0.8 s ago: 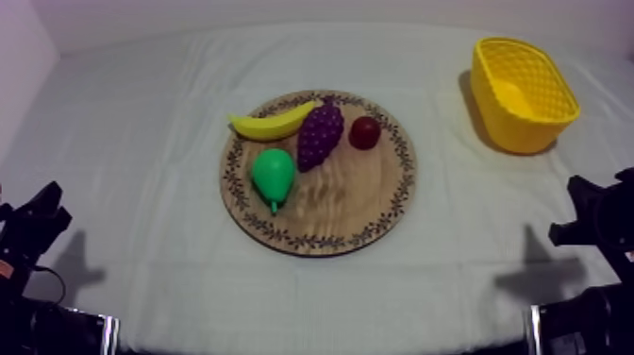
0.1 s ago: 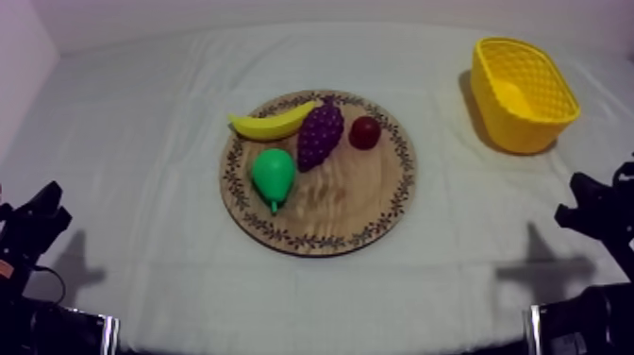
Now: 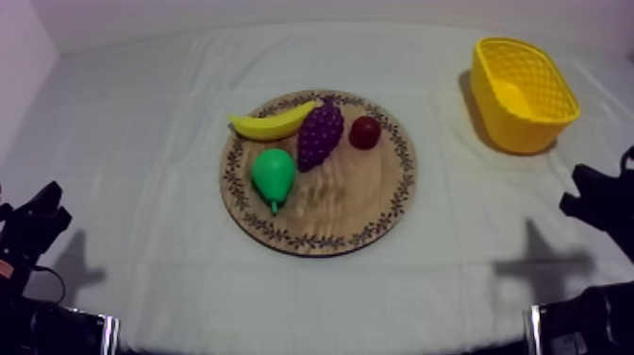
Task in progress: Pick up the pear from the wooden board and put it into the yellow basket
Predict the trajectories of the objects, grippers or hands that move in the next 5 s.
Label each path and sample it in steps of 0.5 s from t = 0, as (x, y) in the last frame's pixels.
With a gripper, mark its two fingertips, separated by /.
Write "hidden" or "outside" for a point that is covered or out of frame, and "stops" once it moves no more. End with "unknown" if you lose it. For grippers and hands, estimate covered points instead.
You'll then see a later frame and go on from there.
green pear: (273, 177) (273, 177) (273, 177) (273, 177) (273, 177) (273, 177) (273, 177) (273, 177) (275, 176) (276, 176) (334, 106)
right gripper: (573, 174)/(579, 165) (578, 87)/(582, 76) (486, 59)/(486, 49) (393, 66)/(388, 56) (330, 86)/(323, 81) (323, 100)/(292, 97) (326, 128)/(265, 125) (312, 160)/(248, 159) (302, 172)/(248, 174) (300, 173)/(255, 176) (355, 105)/(312, 105)

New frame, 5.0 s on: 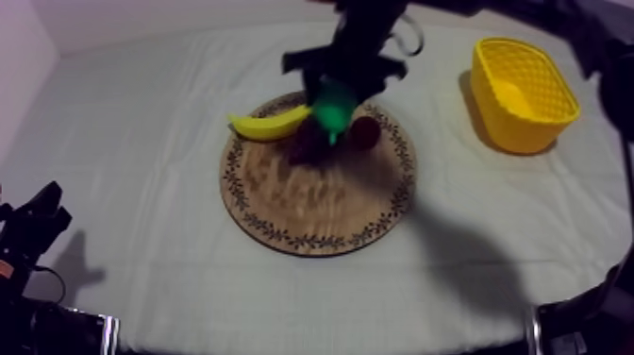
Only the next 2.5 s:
green pear: (334, 106) (450, 6) (511, 27) (505, 75) (506, 93) (515, 85)
right gripper: (355, 105)/(312, 105) (471, 6)/(431, 0) (535, 27)/(497, 16) (557, 52)/(516, 31) (553, 44)/(551, 35) (566, 153)/(571, 145)

